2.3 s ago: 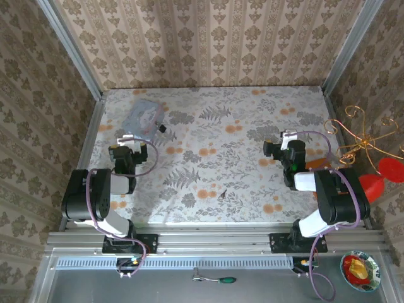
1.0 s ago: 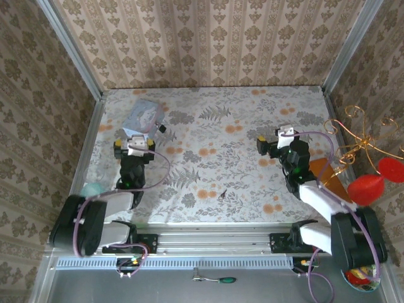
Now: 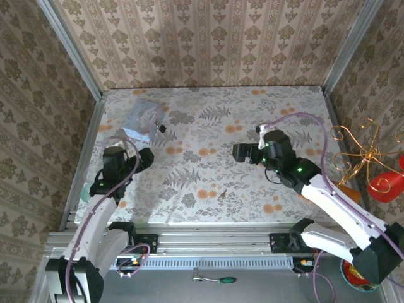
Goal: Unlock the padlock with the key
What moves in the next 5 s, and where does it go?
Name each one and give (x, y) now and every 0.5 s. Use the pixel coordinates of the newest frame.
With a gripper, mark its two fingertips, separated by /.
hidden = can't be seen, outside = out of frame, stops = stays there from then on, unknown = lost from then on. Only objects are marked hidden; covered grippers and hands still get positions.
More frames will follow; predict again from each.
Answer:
small metal key: (223, 194) (223, 194) (223, 194) hidden hidden hidden hidden hidden (206, 156) stops
robot's left gripper: (129, 162)/(148, 152) (149, 157)/(170, 155) (150, 160)/(170, 159) (150, 159)/(171, 158) (151, 158)/(171, 157) (156, 162)/(175, 161) (176, 159)/(190, 159) (191, 157)/(199, 164) (208, 153)/(212, 161) (211, 160)/(212, 162) (209, 160)/(210, 160)
robot's right gripper: (237, 146)/(258, 145) (215, 169)/(236, 166) (220, 188)/(232, 188) (219, 197)/(227, 196) (222, 198)/(224, 198) (224, 183)/(224, 183) (215, 164)/(215, 164) (210, 150)/(211, 150) (207, 156)/(208, 156) (207, 157)/(208, 157) (209, 159)/(210, 159)

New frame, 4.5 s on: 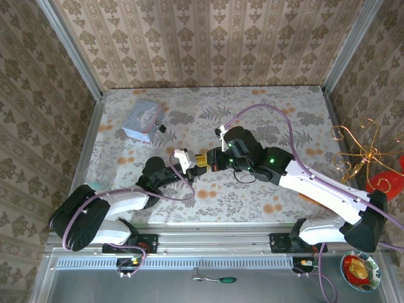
small metal key: (205, 157) (208, 158) (208, 158) (208, 158) (211, 160) (213, 162) (213, 163) (215, 163) (207, 146) (203, 136) (202, 138)
robot's left gripper: (211, 160)/(212, 162) (209, 160)/(210, 160) (209, 158)/(210, 160) (210, 159)/(210, 160) (210, 161)/(210, 161) (212, 165)/(212, 166) (213, 166)/(213, 166) (202, 154)/(209, 163) (176, 133)/(183, 132) (198, 135)/(200, 132) (199, 135)/(201, 131)
robot's right gripper: (207, 157)/(208, 157) (209, 159)/(210, 159) (209, 159)/(210, 159) (210, 159)/(210, 159) (219, 151)/(229, 155) (214, 159)/(220, 163) (215, 162)/(217, 164) (218, 161)/(218, 162) (210, 146)/(211, 146) (205, 138)/(206, 138) (206, 139)/(207, 139)

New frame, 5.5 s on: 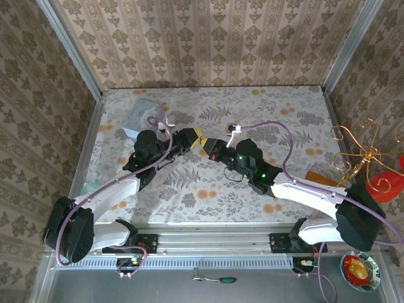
small metal key: (201, 140) (201, 140) (198, 136) (196, 136) (198, 135) (204, 140) (209, 149) (209, 157) (213, 158) stops
robot's left gripper: (201, 135)/(202, 132) (200, 134)/(201, 134) (196, 131)/(197, 131) (198, 131)/(198, 131) (194, 130)/(195, 129) (164, 132)/(173, 128) (157, 136)/(167, 131) (159, 131)/(171, 123) (156, 131)/(166, 123) (151, 130)/(158, 125) (153, 128)/(158, 125)
robot's right gripper: (203, 141)/(204, 141) (203, 140)/(203, 140) (199, 136)/(205, 140) (197, 138)/(199, 140) (199, 138)/(199, 138) (210, 144)/(210, 144) (212, 152)/(212, 152) (212, 160)/(212, 160) (216, 162)/(217, 162) stops

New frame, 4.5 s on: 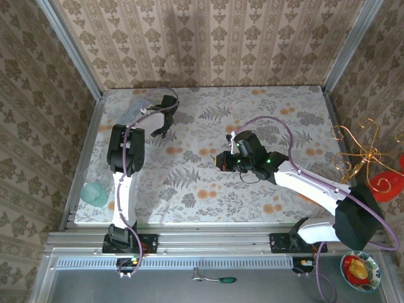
light blue tin box: (138, 117) (138, 117) (161, 124) (183, 132) (195, 141) (197, 145) (198, 144) (199, 142) (200, 141) stops
robot's left gripper: (151, 130)/(158, 125) (153, 128)/(158, 125) (158, 132)/(161, 130) (189, 142)/(191, 142) (197, 167)/(201, 167) (186, 162)/(194, 161) (194, 162)/(201, 162) (200, 161)/(202, 161) (203, 158)/(204, 157) (205, 155)/(206, 154) (205, 153)/(205, 152)
robot's right gripper: (216, 161)/(217, 161) (216, 161)/(217, 161) (218, 160)/(219, 161) (222, 159)/(222, 159) (223, 161)/(223, 161) (223, 161)/(223, 161) (221, 164)/(221, 164) (220, 168)/(220, 169) (215, 174)/(215, 174) (213, 168)/(214, 168) (212, 164)/(212, 164)

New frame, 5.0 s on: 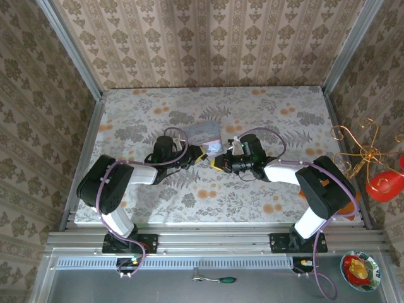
small metal key: (210, 161) (210, 160) (210, 159) (210, 158) (210, 157) (211, 155) (211, 154) (210, 153) stops
robot's right gripper: (212, 164)/(212, 164) (213, 163)/(213, 163) (212, 163)/(212, 163) (212, 162)/(212, 163) (212, 161)/(212, 161) (214, 158)/(214, 158) (214, 157)/(214, 157) (213, 155)/(213, 155) (210, 155)/(210, 155) (213, 153)/(213, 154) (215, 152)/(215, 152)

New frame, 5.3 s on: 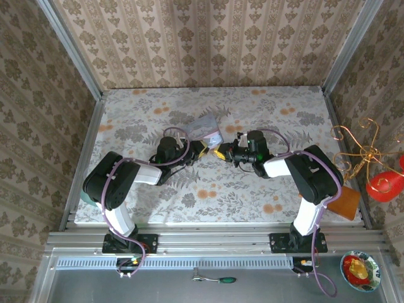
small metal key: (211, 150) (210, 151) (209, 152) (208, 153) (205, 158) (201, 165) (199, 170) (197, 172) hidden (196, 172) (196, 173)
small black padlock: (206, 150) (204, 151) (204, 151) (204, 153) (201, 158) (196, 160) (196, 163) (195, 164) (194, 164) (196, 167) (196, 167)
light blue tin box: (202, 133) (200, 133) (199, 133) (200, 135) (198, 141) (193, 142) (192, 144) (194, 145) stops
robot's left gripper: (207, 147)/(208, 146) (205, 147)/(206, 145) (205, 149)/(205, 147) (205, 150)/(206, 148) (201, 157)/(202, 155) (196, 156)/(197, 155) (196, 160)/(197, 158) (196, 161)/(197, 160) (197, 161)/(197, 160) (196, 164)/(197, 163) (196, 165)/(198, 163)
robot's right gripper: (214, 151)/(214, 151) (212, 150)/(213, 150) (209, 154)/(209, 154) (210, 154)/(210, 155) (207, 158)/(213, 161) (203, 174)/(210, 167) (202, 174)/(209, 166) (199, 169)/(204, 163) (200, 167)/(202, 165) (196, 173)/(197, 173) (196, 174)/(197, 174)

